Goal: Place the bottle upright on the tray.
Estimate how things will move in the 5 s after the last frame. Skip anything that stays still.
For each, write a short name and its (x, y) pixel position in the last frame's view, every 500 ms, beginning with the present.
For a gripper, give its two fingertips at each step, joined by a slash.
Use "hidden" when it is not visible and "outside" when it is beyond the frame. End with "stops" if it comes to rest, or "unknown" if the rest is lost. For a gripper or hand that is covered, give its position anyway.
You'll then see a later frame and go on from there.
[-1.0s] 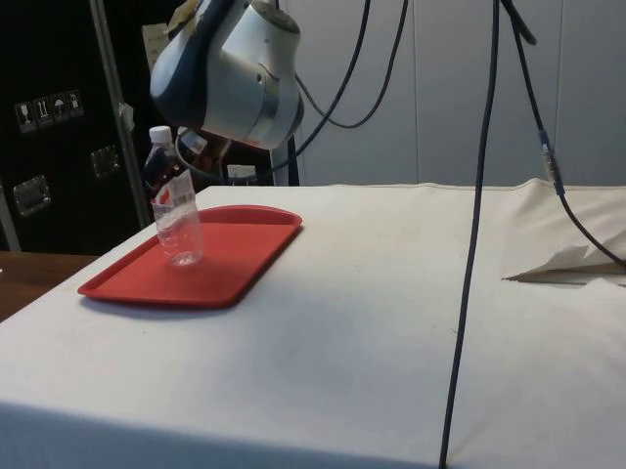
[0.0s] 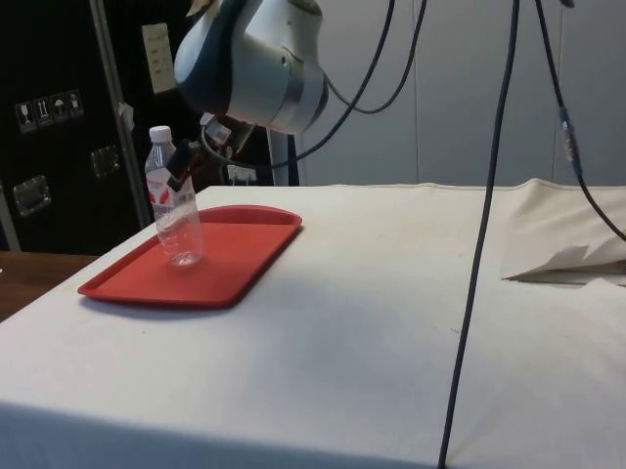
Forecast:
black robot gripper: (173, 187)/(186, 190) (177, 180)/(190, 185) (179, 175)/(192, 181) (187, 179)/(197, 184) (190, 179)/(200, 184) (192, 177)/(202, 183) (197, 173)/(206, 181) (199, 170)/(208, 178) (201, 165)/(210, 174) (202, 161)/(212, 170) (210, 164)/(219, 172)

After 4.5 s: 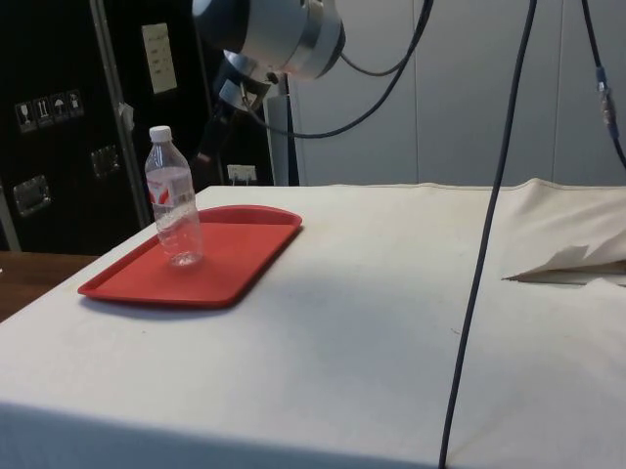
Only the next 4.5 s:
black robot gripper: (202, 161)/(212, 170) (210, 164)/(219, 172) (218, 167)/(225, 175) (218, 155)/(225, 164) (217, 142)/(225, 153) (218, 130)/(226, 143) (222, 123)/(231, 136) (226, 115)/(235, 130) (226, 111)/(235, 127) (222, 104)/(233, 120)

